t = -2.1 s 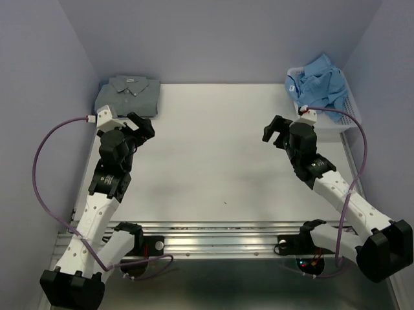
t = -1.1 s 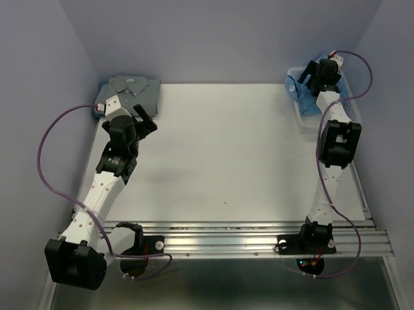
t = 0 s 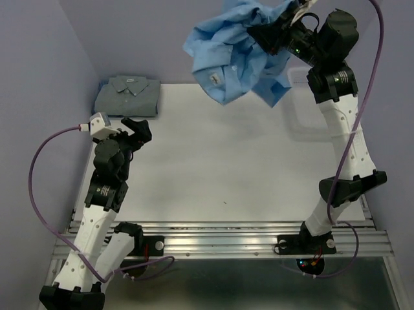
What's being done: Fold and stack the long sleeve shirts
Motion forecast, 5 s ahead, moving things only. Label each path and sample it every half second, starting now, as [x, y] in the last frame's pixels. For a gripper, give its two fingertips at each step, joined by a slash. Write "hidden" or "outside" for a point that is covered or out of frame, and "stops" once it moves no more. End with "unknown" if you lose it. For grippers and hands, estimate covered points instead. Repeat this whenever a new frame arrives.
light blue long sleeve shirt: [238, 53] [223, 142] [221, 143] [221, 143] [221, 143] [219, 141] [220, 140] [223, 129] [227, 100] [243, 119] [231, 161]
robot's left gripper: [126, 131]/[145, 120] [129, 144]/[148, 132] [155, 130]/[173, 122] [156, 121]/[173, 114] [167, 118]/[167, 118] [162, 127]/[162, 127] [158, 130]/[158, 130] [153, 111]/[153, 111] [120, 50]/[120, 50] [58, 105]/[58, 105] [102, 60]/[102, 60]
robot's right gripper: [249, 26]/[253, 24] [262, 125]/[283, 123] [270, 140]/[292, 145] [248, 164]/[269, 164] [230, 168]/[250, 162] [196, 182]/[212, 168] [207, 181]/[214, 177] [247, 138]/[247, 138] [330, 40]/[330, 40] outside [312, 30]/[312, 30]

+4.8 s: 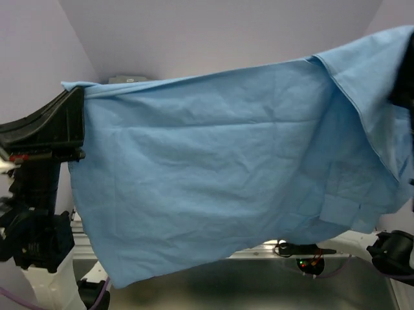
light blue long sleeve shirt: [236, 158] [222, 168] [217, 171] [217, 170] [217, 170] [218, 167] [219, 166] [220, 164] [228, 154] stops
robot's left gripper: [81, 77]/[81, 77] [127, 109]/[145, 98] [121, 110]/[139, 97] [141, 149]/[158, 137] [145, 156]/[161, 144] [147, 163]/[163, 152] [147, 161]/[163, 150] [152, 158]/[168, 147] [162, 146]/[178, 137] [143, 156]/[160, 143] [147, 196]/[162, 181]
robot's right gripper: [410, 19]/[410, 19] [263, 90]/[264, 89] [244, 102]/[264, 93] [257, 143]/[278, 141] [269, 134]/[269, 134] [257, 74]/[260, 73] [251, 101]/[273, 98] [248, 154]/[267, 156] [263, 141]/[282, 145] [254, 152]/[276, 152] [257, 187]/[280, 187]

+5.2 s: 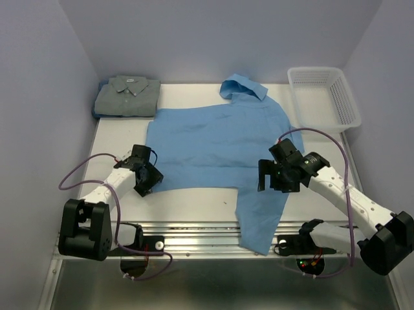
light blue long sleeve shirt: [230, 154] [230, 154] [230, 154] [230, 154] [230, 153] [230, 141] [228, 134] stops
robot's left gripper: [150, 191]/[160, 182] [156, 184]/[156, 184] [157, 183]/[157, 183] [155, 182]/[155, 182] [154, 181]/[154, 181] [155, 175]/[155, 175] [154, 150]/[154, 150] [156, 140]/[156, 140] [147, 142]/[160, 128] [157, 141]/[171, 129] [158, 151]/[172, 138]
robot's right gripper: [259, 189]/[282, 191] [254, 217]/[277, 214] [252, 238]/[272, 225] [252, 234]/[262, 228] [255, 230]/[255, 230] [260, 179]/[260, 179] [264, 138]/[265, 138] [257, 128]/[257, 128] [247, 115]/[267, 107] [261, 139]/[281, 142] [259, 153]/[278, 159]

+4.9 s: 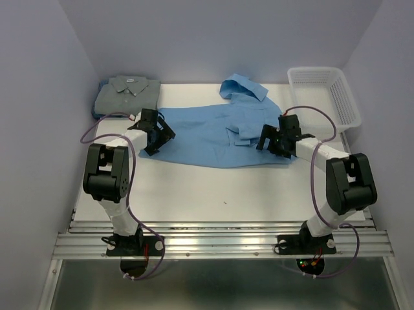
light blue long sleeve shirt: [226, 132] [223, 140] [224, 146] [225, 149] stops
robot's left gripper: [158, 150]/[173, 138] [151, 169]/[167, 156] [184, 148]/[201, 139] [231, 166]/[247, 160] [237, 166]/[246, 162] [237, 169]/[244, 166] [240, 168]/[245, 165] [242, 165]/[242, 165] [201, 172]/[201, 172] [163, 167]/[163, 167] [151, 159]/[151, 159]
robot's right gripper: [258, 148]/[277, 153] [263, 164]/[281, 173] [265, 166]/[284, 174] [265, 169]/[284, 177] [266, 172]/[285, 180] [266, 173]/[285, 181] [267, 173]/[285, 180] [268, 174]/[287, 182] [270, 175]/[289, 183] stops

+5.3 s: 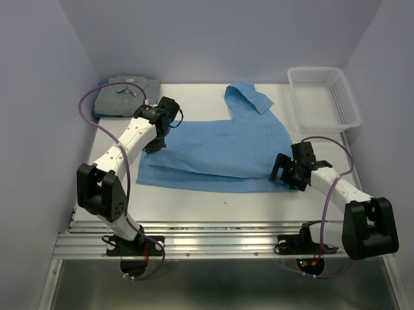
light blue long sleeve shirt: [224, 149] [224, 149] [224, 149] [224, 149] [224, 149] [224, 149] [224, 149] [224, 150] [226, 156] [229, 161] [230, 163]
robot's left gripper: [148, 152]/[148, 152] [144, 177]/[147, 177] [146, 174]/[167, 167] [154, 169]/[171, 160] [162, 160]/[162, 160] [156, 149]/[156, 149] [141, 159]/[159, 148] [166, 171]/[181, 160] [168, 178]/[183, 166] [151, 139]/[169, 128] [152, 131]/[170, 124]
robot's right gripper: [271, 178]/[290, 186] [271, 178]/[290, 186] [270, 180]/[290, 187] [270, 180]/[290, 187] [273, 171]/[293, 178] [273, 171]/[293, 178] [268, 170]/[287, 175] [254, 170]/[270, 176] [259, 178]/[276, 188] [263, 140]/[282, 145] [257, 96]/[277, 96]

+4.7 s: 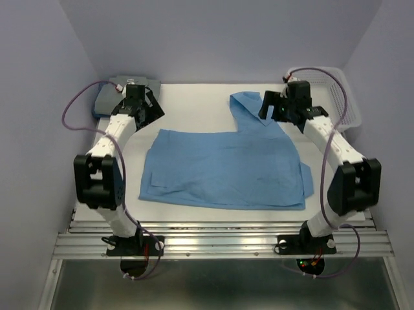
light blue long sleeve shirt: [230, 163] [230, 163] [230, 163] [230, 163] [230, 163] [230, 163] [230, 163] [230, 163] [226, 169] [226, 172] [226, 181]
robot's left gripper: [143, 126]/[161, 115] [154, 133]/[172, 127] [162, 131]/[167, 129] [164, 131]/[164, 131] [161, 126]/[161, 126] [162, 128]/[162, 128] [163, 128]/[163, 128] [162, 127]/[162, 127] [158, 136]/[158, 136] [154, 143]/[154, 143] [152, 159]/[152, 159]
robot's right gripper: [260, 112]/[281, 114] [256, 99]/[276, 100] [257, 102]/[276, 102] [257, 105]/[275, 103] [249, 122]/[264, 113] [251, 108]/[268, 101] [256, 106]/[258, 105] [270, 98]/[270, 98] [287, 146]/[288, 146] [284, 169]/[284, 169] [278, 211]/[278, 211]

